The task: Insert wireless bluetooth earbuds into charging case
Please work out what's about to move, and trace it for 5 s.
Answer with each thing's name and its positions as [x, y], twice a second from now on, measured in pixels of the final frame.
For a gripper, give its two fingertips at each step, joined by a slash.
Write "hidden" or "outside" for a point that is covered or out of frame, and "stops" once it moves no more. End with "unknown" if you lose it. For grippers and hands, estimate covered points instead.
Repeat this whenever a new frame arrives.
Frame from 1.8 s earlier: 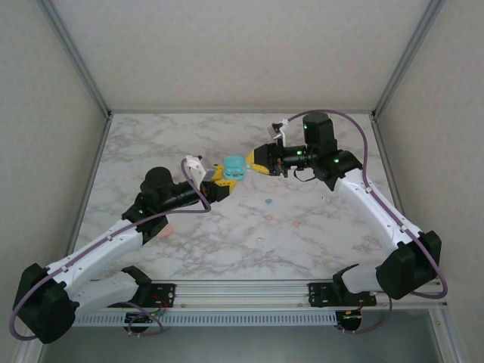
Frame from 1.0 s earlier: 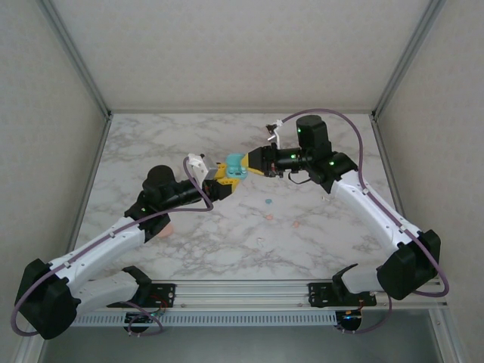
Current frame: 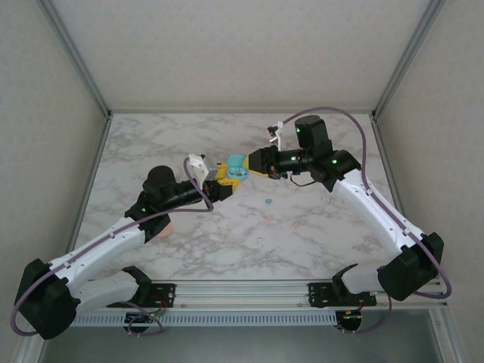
teal charging case: [237, 166] [237, 166] [226, 166] [224, 167] stops
teal earbud: [242, 172] [241, 172] [231, 172] [230, 172] stops
left gripper: [240, 180]/[229, 166] [239, 180]/[228, 165] [230, 181]/[217, 166] [228, 182]/[216, 167] stops
right gripper: [244, 163]/[247, 169] [247, 163]/[250, 168] [278, 166]/[284, 172] [273, 178]/[281, 182] [268, 189]/[278, 192] [262, 201]/[273, 203] [260, 203]/[270, 205] [258, 205]/[268, 205] [259, 206]/[267, 205] [260, 207]/[267, 206] [260, 197]/[266, 198]

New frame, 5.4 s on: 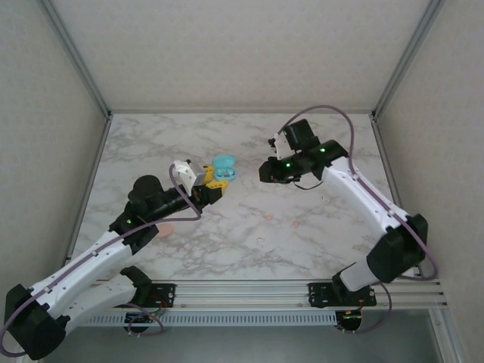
teal charging case: [224, 168] [228, 167] [232, 167] stops
teal earbud: [229, 173] [233, 172] stops
teal earbud: hidden hidden [247, 173] [235, 174] [231, 173] stops
left gripper: [228, 181]/[216, 168] [232, 181]/[220, 167] stops
right gripper: [261, 176]/[265, 180] [253, 171]/[257, 175] [245, 167]/[248, 171] [233, 168]/[236, 172] [229, 166]/[232, 171] [227, 167]/[230, 171] [226, 167]/[229, 172] [226, 165]/[230, 171] [227, 165]/[230, 170] [238, 160]/[241, 166] [251, 153]/[255, 159]

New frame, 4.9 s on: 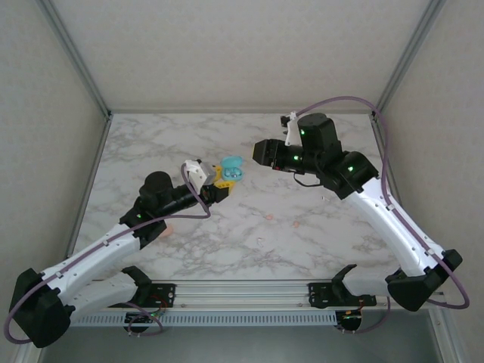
teal charging case: [232, 169] [234, 170] [235, 171] [235, 174] [235, 169] [235, 167] [240, 164] [252, 162] [259, 164] [257, 166] [262, 170]
left gripper: [234, 182]/[224, 168] [235, 184]/[225, 169] [237, 185]/[227, 170] [237, 183]/[227, 169] [238, 177]/[226, 163] [239, 175]/[227, 161] [239, 177]/[226, 161] [229, 179]/[211, 162] [210, 174]/[184, 158] [202, 172]/[176, 158] [191, 171]/[165, 163]
right gripper: [252, 154]/[256, 160] [244, 148]/[252, 159] [235, 150]/[249, 163] [238, 161]/[249, 172] [235, 161]/[245, 175] [234, 161]/[244, 174] [239, 159]/[248, 171] [251, 159]/[259, 168] [257, 160]/[265, 169] [255, 161]/[265, 169] [261, 163]/[275, 170]

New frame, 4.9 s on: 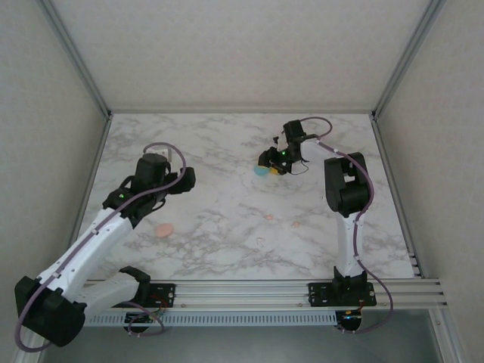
left gripper: [193, 173]/[166, 162] [187, 163]/[162, 167] [187, 164]/[156, 175] [188, 168]/[159, 178] [195, 176]/[168, 183] [227, 200]/[201, 200] [237, 214]/[211, 209] [204, 191]/[182, 185] [185, 186]/[165, 179] [186, 187]/[165, 180] [193, 186]/[172, 178]
right gripper: [259, 166]/[271, 172] [266, 157]/[284, 165] [277, 160]/[295, 168] [278, 167]/[297, 175] [279, 176]/[298, 185] [280, 191]/[298, 201] [278, 202]/[291, 206] [255, 218]/[259, 208] [241, 223]/[240, 207] [237, 226]/[234, 207] [238, 221]/[235, 204]

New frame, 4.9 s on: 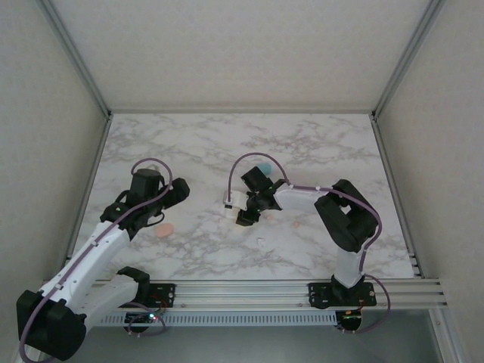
white charging case: [234, 214] [240, 200] [245, 186] [247, 178] [247, 178] [246, 178] [245, 178] [245, 178] [235, 187] [236, 183] [236, 179]
left gripper: [188, 187]/[168, 178] [211, 185]/[190, 175] [234, 183]/[213, 172] [250, 182]/[231, 170] [250, 184]/[234, 172] [249, 186]/[237, 175] [248, 186]/[238, 175] [247, 186]/[238, 176] [237, 194]/[226, 182] [238, 190]/[227, 178] [239, 187]/[228, 175]
right gripper: [237, 223]/[234, 207] [242, 211]/[242, 193] [247, 198]/[251, 179] [249, 191]/[256, 169] [248, 191]/[255, 170] [248, 190]/[255, 171] [247, 190]/[254, 171] [247, 190]/[254, 169] [260, 174]/[278, 155] [250, 179]/[266, 164] [242, 182]/[256, 171]

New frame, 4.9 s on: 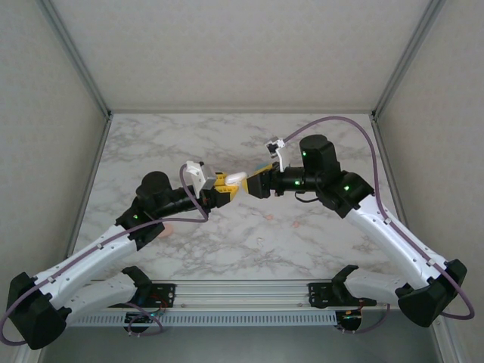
right gripper: [242, 182]/[256, 171] [241, 183]/[255, 171] [240, 184]/[253, 172] [240, 185]/[252, 172] [266, 181]/[279, 176] [292, 178]/[305, 181] [314, 179]/[329, 187] [316, 187]/[332, 197] [313, 191]/[329, 201] [310, 196]/[326, 204] [314, 195]/[329, 200]

